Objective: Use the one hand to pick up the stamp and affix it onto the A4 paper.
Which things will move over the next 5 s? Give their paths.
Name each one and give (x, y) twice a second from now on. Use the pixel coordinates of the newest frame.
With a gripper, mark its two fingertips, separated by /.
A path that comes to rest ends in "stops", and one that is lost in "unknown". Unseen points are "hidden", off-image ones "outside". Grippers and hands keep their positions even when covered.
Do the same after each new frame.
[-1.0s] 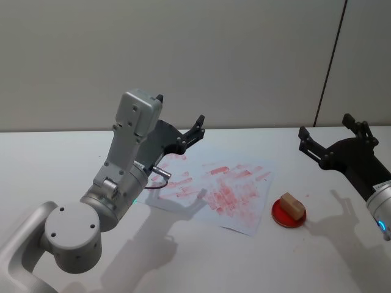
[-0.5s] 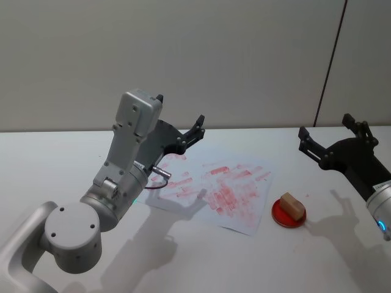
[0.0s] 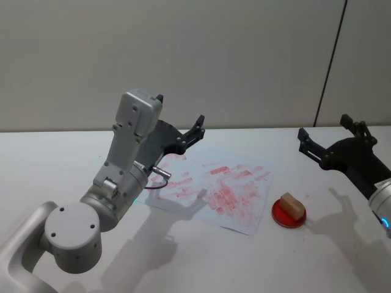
wooden block stamp: (293, 206) (293, 206) (293, 206) (293, 206) (293, 206) (293, 206) (293, 206) (286, 208) (285, 208) (274, 184) (252, 173)
robot's right gripper: (303, 132)/(343, 119) (310, 156)/(347, 142) (313, 184)/(346, 167) (297, 204)/(327, 184) (285, 212)/(313, 190) (270, 212)/(298, 190) (267, 213)/(290, 194) (272, 208)/(283, 199) (274, 207)/(281, 201) (264, 183)/(270, 178) (241, 171)/(247, 166)

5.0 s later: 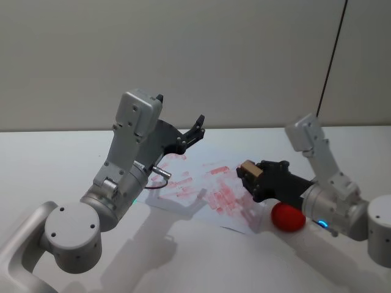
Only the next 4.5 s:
wooden block stamp: (252, 173) (229, 193) (219, 198) (215, 195) (225, 187) (253, 184) (281, 181) (289, 189) (292, 199) (295, 210)
white paper with red marks: (206, 184) (206, 184) (202, 185) stops
robot's right gripper: (241, 171)/(247, 166) (221, 191)/(226, 186) (209, 200)/(215, 195) (208, 201)/(213, 196) (206, 172)/(212, 168) (240, 157)/(247, 153) (272, 175)/(279, 171) (285, 193)/(291, 188) (287, 203)/(295, 197) (281, 211)/(301, 195)

